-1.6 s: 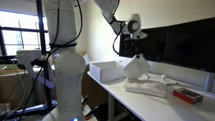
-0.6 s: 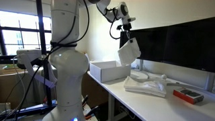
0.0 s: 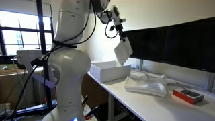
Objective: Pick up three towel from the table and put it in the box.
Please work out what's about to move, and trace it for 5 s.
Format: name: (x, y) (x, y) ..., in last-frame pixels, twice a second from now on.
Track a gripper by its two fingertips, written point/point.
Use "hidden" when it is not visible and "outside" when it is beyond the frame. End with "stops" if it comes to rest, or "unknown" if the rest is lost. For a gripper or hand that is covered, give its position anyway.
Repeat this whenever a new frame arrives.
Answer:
white folded towel: (123, 51) (116, 52) (109, 53) (104, 58) (102, 62) (104, 64) (108, 67) (111, 69) (111, 70) stops
gripper: (125, 42)/(124, 42) (118, 40)/(117, 40) (111, 41)/(111, 41) (108, 50)/(108, 50) (105, 54)/(105, 54) (107, 56)/(107, 56) (111, 60)/(111, 60) (113, 63)/(113, 63) (115, 62)/(116, 62) (109, 61)/(109, 61) (112, 69)/(112, 68)

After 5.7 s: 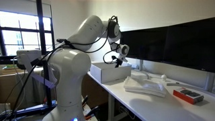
gripper: (114, 73)/(114, 73) (114, 67)/(114, 66) (117, 56)/(116, 54) (124, 50)/(124, 47) (133, 49)/(133, 46) (142, 52)/(142, 49) (145, 52)/(144, 49) (152, 63)/(149, 58) (156, 74)/(150, 66) (154, 83)/(150, 73) (153, 85)/(150, 75)

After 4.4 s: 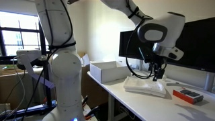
white folded towel: (145, 85) (145, 85) (145, 85) (145, 85) (145, 85) (144, 85) (144, 85) (142, 83) (138, 80) (135, 75) (128, 69)
white folded towel: (144, 89) (144, 89) (144, 89) (144, 89) (144, 89) (144, 89) (144, 88) (142, 87) (139, 86) (138, 85) (137, 85)
gripper: (154, 81)/(150, 71) (153, 85)/(150, 75) (152, 89)/(149, 78) (153, 95)/(149, 84) (154, 95)/(149, 84) (153, 91)/(147, 81) (151, 90)/(147, 83) (147, 86)/(146, 84) (143, 83)/(142, 81) (136, 75)/(135, 74) (127, 65)/(125, 64)

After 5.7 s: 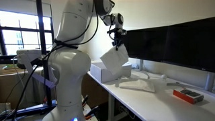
white folded towel: (115, 59) (109, 57) (104, 54) (104, 55) (104, 58) (104, 60) (105, 60) (105, 60) (112, 65) (108, 65) (104, 62)
gripper: (117, 51)/(116, 51) (110, 49)/(109, 50) (106, 46)/(105, 47) (106, 45)/(105, 46) (108, 51)/(107, 51) (105, 53)/(104, 53) (104, 52)/(103, 52) (109, 52)/(108, 52) (115, 58)/(114, 58) (109, 58)/(108, 58) (105, 55)/(104, 55)

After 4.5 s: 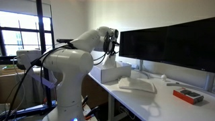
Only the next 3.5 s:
white folded towel: (109, 66) (104, 62) (104, 61) (109, 63) (110, 67) (110, 69) stops
gripper: (110, 59)/(109, 58) (105, 56)/(104, 55) (106, 53)/(105, 53) (111, 55)/(110, 55) (114, 60)/(110, 58) (118, 60)/(113, 57) (122, 60)/(116, 58) (130, 56)/(123, 55)

